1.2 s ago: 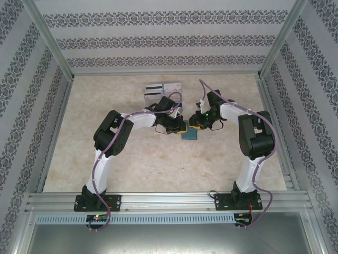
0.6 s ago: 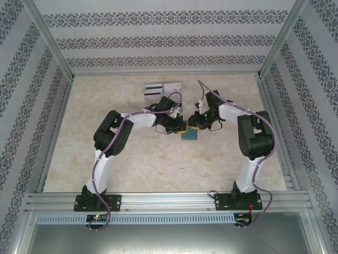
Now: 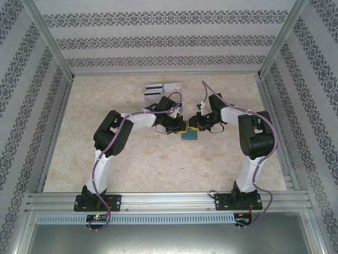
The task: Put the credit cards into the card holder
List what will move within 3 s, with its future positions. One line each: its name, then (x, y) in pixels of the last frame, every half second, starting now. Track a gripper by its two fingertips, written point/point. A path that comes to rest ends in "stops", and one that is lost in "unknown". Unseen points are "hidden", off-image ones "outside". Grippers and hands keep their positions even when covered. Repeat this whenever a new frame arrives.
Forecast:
robot's left gripper: (186, 131)/(186, 131) (186, 131)/(186, 131) (186, 131)/(187, 131) (180, 122)/(185, 121) (130, 111)/(144, 108) (87, 124)/(106, 117) (87, 127)/(105, 122)
robot's right gripper: (187, 127)/(190, 128) (188, 128)/(190, 129) (188, 129)/(190, 129) (189, 117)/(194, 117) (212, 103)/(227, 104) (230, 109)/(248, 114) (229, 114)/(247, 118)

